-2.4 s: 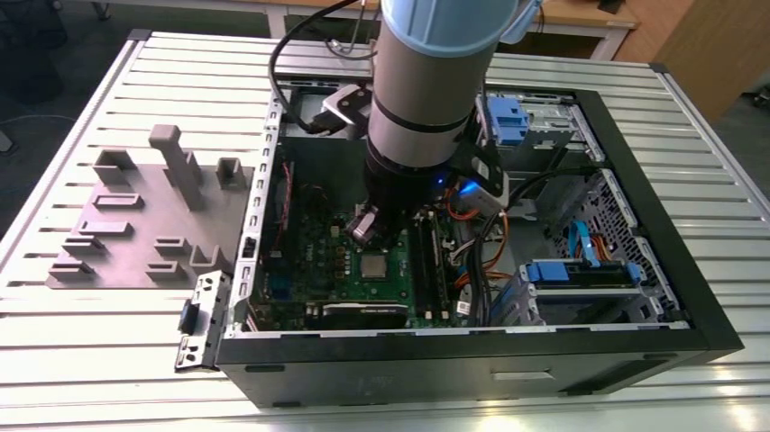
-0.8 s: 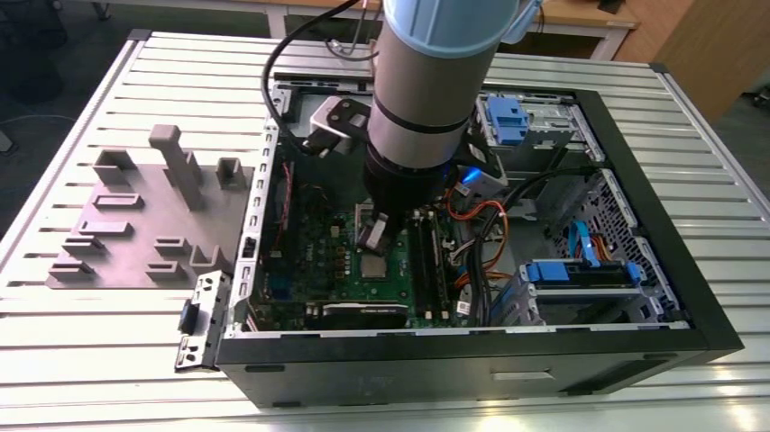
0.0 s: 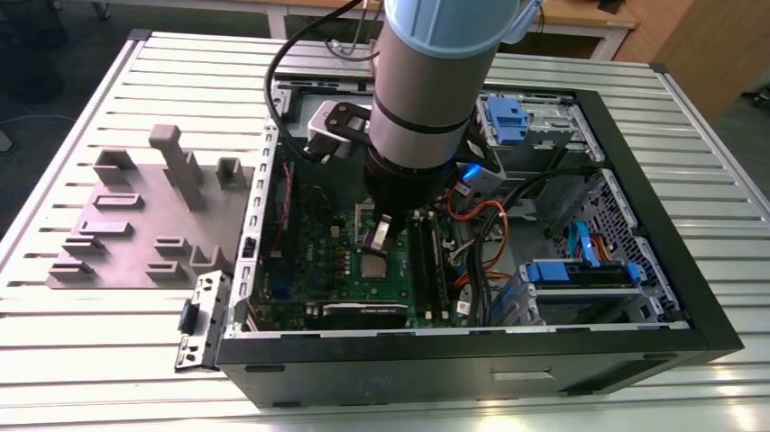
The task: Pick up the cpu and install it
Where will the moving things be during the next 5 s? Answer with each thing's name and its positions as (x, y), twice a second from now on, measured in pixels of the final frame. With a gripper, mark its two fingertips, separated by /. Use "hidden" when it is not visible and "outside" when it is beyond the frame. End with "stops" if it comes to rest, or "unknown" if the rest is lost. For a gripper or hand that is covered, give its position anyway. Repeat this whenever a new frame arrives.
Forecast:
gripper: (388, 249)/(388, 249) (388, 249)/(388, 249) (388, 249)/(388, 249) (388, 248)/(388, 249) (388, 241)/(388, 241) (388, 240)/(388, 240) (390, 239)/(390, 240) (399, 239)/(399, 240) (404, 238)/(404, 238) (407, 235)/(407, 236) (409, 231)/(409, 232)

